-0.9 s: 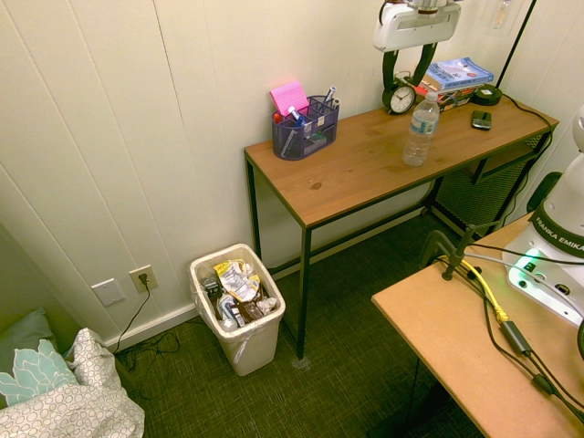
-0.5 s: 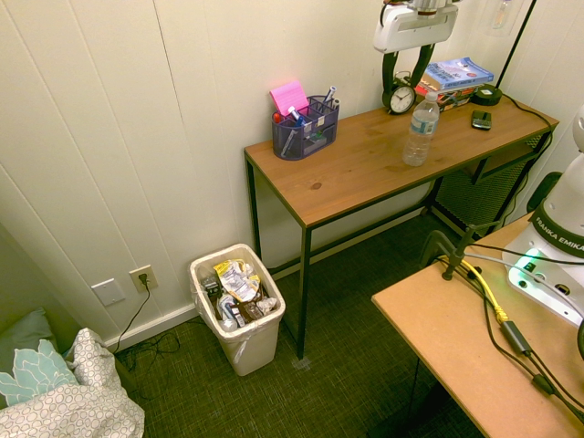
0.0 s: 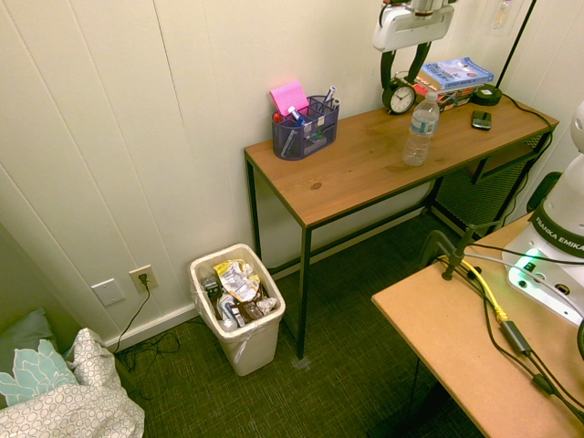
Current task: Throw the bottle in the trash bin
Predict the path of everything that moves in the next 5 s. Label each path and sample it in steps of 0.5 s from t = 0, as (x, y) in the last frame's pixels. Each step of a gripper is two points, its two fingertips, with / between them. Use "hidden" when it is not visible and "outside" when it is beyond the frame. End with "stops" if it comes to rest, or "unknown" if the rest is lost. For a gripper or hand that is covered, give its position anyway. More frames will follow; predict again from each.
clear plastic water bottle: (421, 130) (421, 130) (422, 130) (421, 131) (417, 131) (413, 128) (370, 126) (295, 154) (272, 177) (250, 201) (236, 214)
white gripper with black fingers: (387, 90)/(410, 82) (407, 97)/(430, 91) (416, 115)/(440, 111) (418, 124)/(441, 118) (415, 125)/(436, 113) (414, 121)/(430, 108) (371, 119)/(386, 104) (293, 147)/(307, 129) (268, 169)/(279, 152) (242, 191)/(252, 174) (227, 204)/(235, 187)

